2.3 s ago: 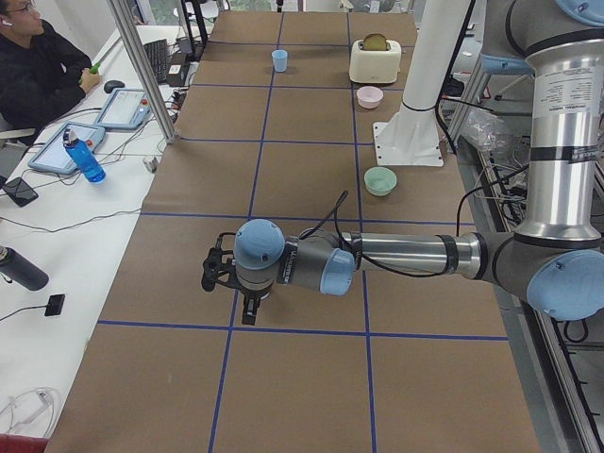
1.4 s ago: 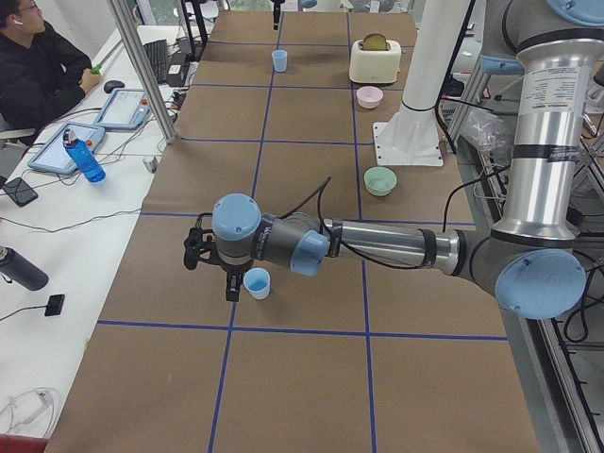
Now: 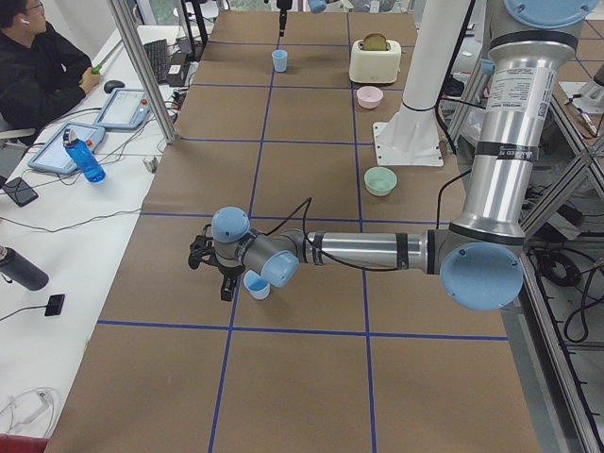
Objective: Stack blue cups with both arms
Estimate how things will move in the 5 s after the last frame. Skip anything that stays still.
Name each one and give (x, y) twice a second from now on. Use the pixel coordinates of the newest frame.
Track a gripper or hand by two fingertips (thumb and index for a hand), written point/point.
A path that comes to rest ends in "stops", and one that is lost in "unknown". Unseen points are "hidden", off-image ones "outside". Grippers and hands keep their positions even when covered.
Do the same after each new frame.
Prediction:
light blue cup: (257, 284) (257, 284) (257, 284) (257, 284) (257, 284) (257, 283) (256, 272) (256, 256) (259, 221) (262, 191) (267, 173)
robot's left gripper: (229, 296)/(237, 268) (236, 301)/(244, 273) (242, 305)/(250, 277) (250, 309)/(258, 282) (252, 310)/(259, 284) (254, 302)/(258, 290) (256, 293)/(256, 292) (254, 265)/(254, 264) (256, 224)/(256, 223) (261, 197)/(261, 197) (267, 179)/(267, 178)
robot's right gripper: (282, 39)/(282, 31) (284, 43)/(284, 35) (284, 43)/(284, 35) (284, 43)/(284, 35) (284, 43)/(284, 35) (284, 43)/(283, 35) (284, 43)/(283, 35) (282, 47)/(282, 39) (277, 51)/(277, 42) (277, 54)/(277, 46) (278, 56)/(278, 47)

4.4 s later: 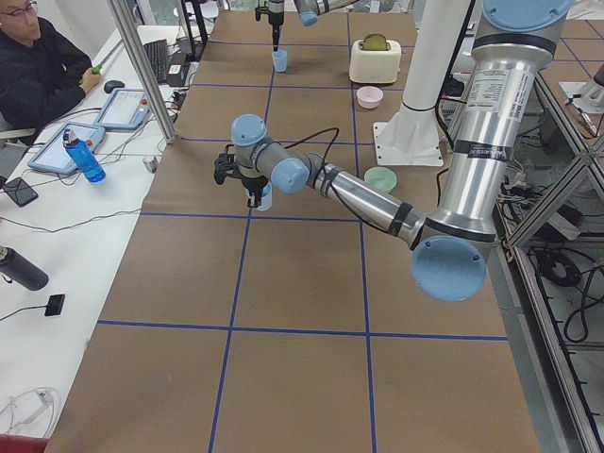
light blue cup: (261, 196) (266, 178) (270, 164) (274, 157) (278, 150) (283, 143) (289, 134) (293, 130) (298, 132) (301, 134) (303, 133)
light blue cup: (279, 60) (279, 60) (279, 60) (279, 60) (279, 60) (274, 57) (265, 51) (253, 45) (246, 40) (242, 38) (240, 37)
hand on the left: outside outside outside outside outside outside (35, 22)/(32, 13) (45, 24)/(44, 18) (55, 35)/(59, 30) (56, 38)/(61, 33) (38, 16)/(33, 8)
robot's left gripper: (258, 205)/(258, 204) (266, 182)/(266, 182) (269, 171)/(270, 170) (273, 163)/(273, 162) (276, 160)/(276, 159) (285, 149)/(285, 148) (291, 140)/(291, 140) (294, 135)/(294, 135) (298, 139)/(298, 138) (303, 140)/(303, 140) (304, 141)/(304, 135)
robot's right gripper: (277, 53)/(277, 45) (277, 56)/(277, 47) (279, 56)/(279, 47) (280, 58)/(280, 50) (280, 59)/(280, 54) (276, 57)/(276, 57) (267, 49)/(267, 49) (255, 43)/(255, 42) (248, 38)/(248, 38) (245, 35)/(245, 35) (243, 35)/(243, 35)

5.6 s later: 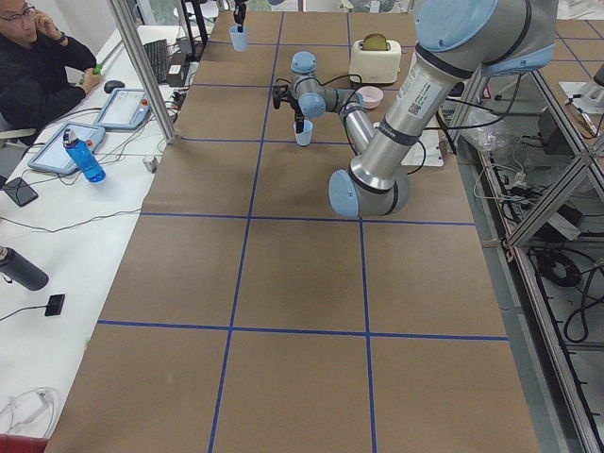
light blue cup: (239, 38) (245, 52) (252, 65) (260, 77) (267, 90) (274, 99) (281, 106) (288, 109) (295, 112) (301, 114) (302, 120)
hand on the left: (36, 18)/(33, 11) (39, 35)/(41, 38) outside outside outside outside outside outside outside outside outside
robot's left gripper: (298, 133)/(298, 115) (274, 136)/(276, 116) (247, 158)/(252, 135) (234, 183)/(242, 158) (230, 206)/(240, 179) (227, 224)/(238, 196) (222, 231)/(233, 202) (221, 236)/(232, 206) stops
robot's right gripper: (242, 36)/(242, 36) (249, 50)/(250, 49) (258, 65)/(258, 65) (265, 75)/(265, 75) (272, 88)/(272, 87) (279, 97)/(279, 97) (286, 104)/(286, 104) (296, 105)/(296, 104) (302, 108)/(303, 108) (306, 112)/(306, 111) (306, 112)/(306, 112)

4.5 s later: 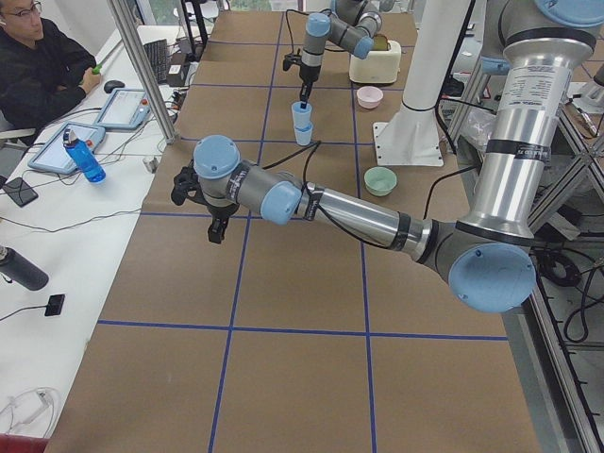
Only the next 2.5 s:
light blue cup: (301, 114) (302, 119) (302, 125) stops
robot's left gripper: (220, 237)/(231, 207) (220, 237)/(231, 207) (220, 238)/(231, 208) (220, 239)/(231, 209) (221, 241)/(233, 212) (223, 260)/(236, 230)
robot's right gripper: (306, 111)/(306, 111) (306, 112)/(306, 112) (305, 113)/(306, 110) (296, 103)/(300, 93) (271, 63)/(274, 54) (267, 31)/(266, 22)

